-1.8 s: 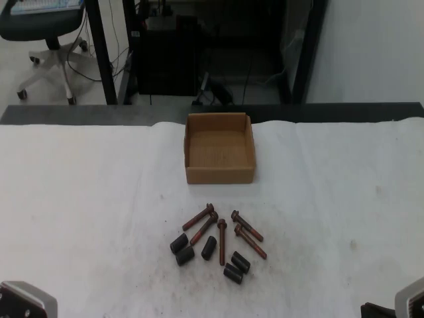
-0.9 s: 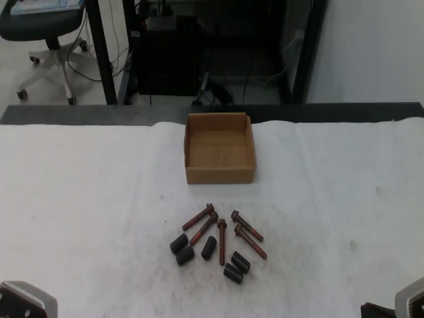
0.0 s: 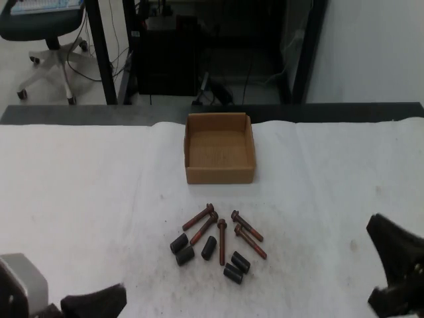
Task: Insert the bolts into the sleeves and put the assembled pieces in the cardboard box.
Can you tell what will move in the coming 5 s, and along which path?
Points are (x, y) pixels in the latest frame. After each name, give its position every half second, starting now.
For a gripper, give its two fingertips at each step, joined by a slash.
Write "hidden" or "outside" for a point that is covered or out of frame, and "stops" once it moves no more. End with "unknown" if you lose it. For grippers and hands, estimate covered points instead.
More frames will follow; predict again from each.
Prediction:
rusty bolt: (199, 217) (199, 217) (199, 217) (199, 217) (199, 217) (199, 217) (200, 218) (201, 218) (201, 219) (180, 164) (158, 135)
left gripper: (122, 289)/(125, 297) (134, 249)/(136, 258) (155, 242)/(161, 248) (173, 240)/(182, 244) (186, 226)/(195, 232) (199, 212)/(208, 220) (201, 212)/(208, 220) (202, 213)/(209, 219) (204, 213)/(209, 219) (182, 154)/(188, 159) (160, 119)/(166, 125)
right gripper: (375, 218)/(369, 227) (348, 198)/(343, 209) (315, 192)/(313, 202) (305, 187)/(304, 196) (314, 177)/(313, 186) (323, 167)/(322, 176) (325, 167)/(324, 176) (327, 166)/(326, 175) (329, 166)/(328, 175) (325, 173)/(325, 182) (322, 176)/(321, 184)

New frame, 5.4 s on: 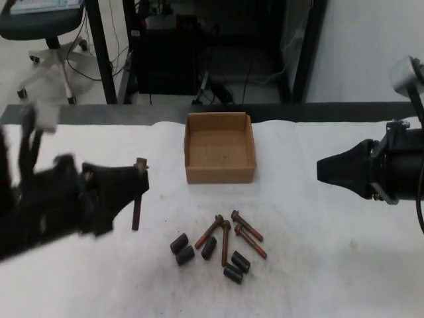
rusty bolt: (138, 193) (127, 195) (121, 191) (121, 207) (120, 215) (119, 214) (118, 219) (118, 227) (118, 234) stops
left gripper: (142, 172)/(144, 182) (128, 174)/(132, 185) (122, 171)/(126, 181) (123, 187)/(127, 197) (123, 196)/(127, 206) (121, 195)/(126, 205) (121, 200)/(125, 210) (121, 208)/(126, 218) (122, 214)/(126, 224) stops
right gripper: (319, 165)/(319, 174) (254, 194)/(253, 202) (208, 224)/(207, 234) (219, 244)/(214, 254) (237, 256)/(229, 266) (245, 263)/(236, 273) (247, 266)/(237, 278) (244, 266)/(234, 280) (241, 266)/(232, 281) (240, 266)/(232, 279) (239, 266)/(233, 277)

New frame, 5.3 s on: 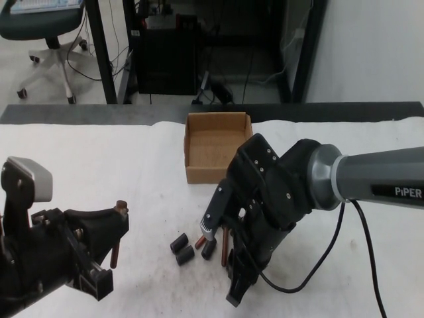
rusty bolt: (118, 234) (118, 236) (117, 142) (143, 135) (189, 112) (184, 89) (184, 89) (185, 89) (185, 90) (186, 93) (194, 119)
black sleeve: hidden hidden (234, 131) (225, 187) (217, 185) (212, 169) (203, 172) (196, 173) (193, 156) (190, 148) (197, 145)
left gripper: (122, 214)/(126, 224) (122, 216)/(125, 226) (114, 120)/(120, 130) (139, 109)/(145, 120) (188, 89)/(194, 101) (180, 66)/(187, 77) (181, 67)/(187, 77) (182, 68)/(188, 78) (182, 68)/(188, 79) (183, 70)/(189, 81) (191, 97)/(197, 108)
right gripper: (238, 266)/(233, 276) (238, 262)/(233, 271) (233, 127)/(231, 137) (225, 182)/(222, 197) (217, 180)/(212, 195) (212, 164)/(207, 179) (203, 166)/(198, 182) (196, 168)/(191, 184) (193, 151)/(187, 168) (190, 142)/(184, 158) (197, 140)/(191, 156)

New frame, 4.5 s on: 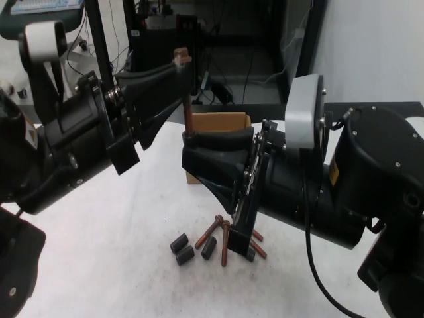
rusty bolt: (186, 93) (194, 119) (201, 148) (217, 167) (229, 132) (217, 128) (222, 139) (220, 157) (220, 157) (220, 157) hidden
black sleeve: (190, 148) (197, 145) (200, 145) (215, 159) (226, 124) (215, 120) (220, 133) (219, 156) (219, 156) (219, 156) hidden
left gripper: (183, 70)/(189, 81) (191, 97)/(197, 108) (191, 116)/(203, 132) (181, 83)/(198, 95) (176, 153)/(183, 160) (166, 211)/(168, 225) (168, 214)/(169, 228) (174, 219)/(176, 229) (192, 219)/(197, 228) (210, 219)/(219, 227) (211, 219)/(220, 228)
right gripper: (190, 142)/(184, 158) (197, 140)/(191, 156) (199, 140)/(193, 156) (214, 153)/(209, 165) (226, 119)/(221, 127) (219, 118)/(211, 122) (228, 119)/(218, 123) (241, 94)/(227, 100) (286, 141)/(278, 150) (330, 189)/(329, 201) (340, 189)/(340, 200)

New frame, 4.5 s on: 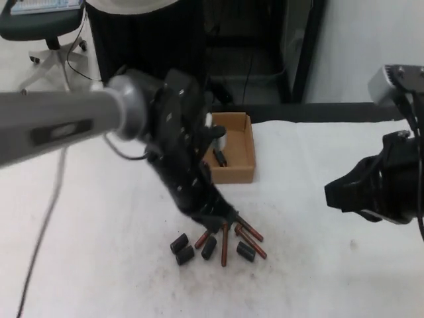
rusty bolt: (210, 231) (210, 231) (210, 231) (210, 231) (210, 231) (210, 231) (210, 231) (208, 230) (196, 201) (174, 131) (155, 172)
left gripper: (210, 219)/(219, 227) (211, 219)/(220, 228) (212, 220)/(221, 229) (214, 220)/(224, 229) (209, 220)/(218, 230) (205, 225)/(215, 237) (207, 225)/(215, 236) (209, 223)/(216, 231) (198, 193)/(204, 198) (176, 117)/(183, 122) (155, 157)/(163, 163)
right gripper: (330, 189)/(329, 201) (340, 189)/(340, 200) (351, 189)/(351, 200) (355, 189)/(355, 200) (355, 189)/(355, 200) (355, 189)/(355, 200) (355, 189)/(355, 200) (355, 190)/(355, 201) (344, 191)/(345, 202) (318, 193)/(319, 204) (288, 214)/(285, 225)

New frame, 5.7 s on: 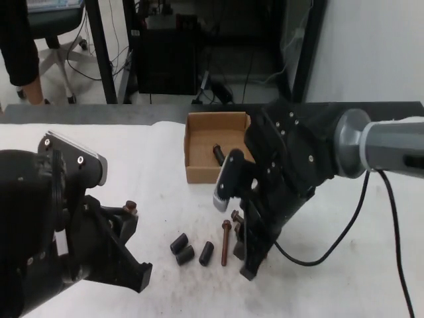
rusty bolt: (129, 229) (126, 236) (125, 241) (126, 236) (127, 234) (127, 233) (127, 233) (127, 233) (127, 232) (151, 215) (187, 189)
black sleeve: hidden hidden (246, 251) hidden hidden hidden hidden hidden hidden hidden (226, 193)
left gripper: (126, 213)/(134, 221) (124, 220)/(133, 228) (123, 225)/(132, 233) (124, 220)/(133, 227) (125, 217)/(134, 225) (125, 216)/(134, 224) (125, 216)/(134, 224) (125, 216)/(134, 224) (125, 216)/(134, 224) (150, 197)/(158, 207) (188, 169)/(194, 183)
right gripper: (246, 243)/(238, 254) (249, 244)/(241, 256) (250, 244)/(242, 256) (248, 249)/(240, 264) (244, 256)/(234, 274) (240, 262)/(228, 282) (240, 263)/(228, 283) (240, 266)/(228, 284) (237, 270)/(229, 284) (233, 239)/(227, 250) (228, 189)/(223, 201)

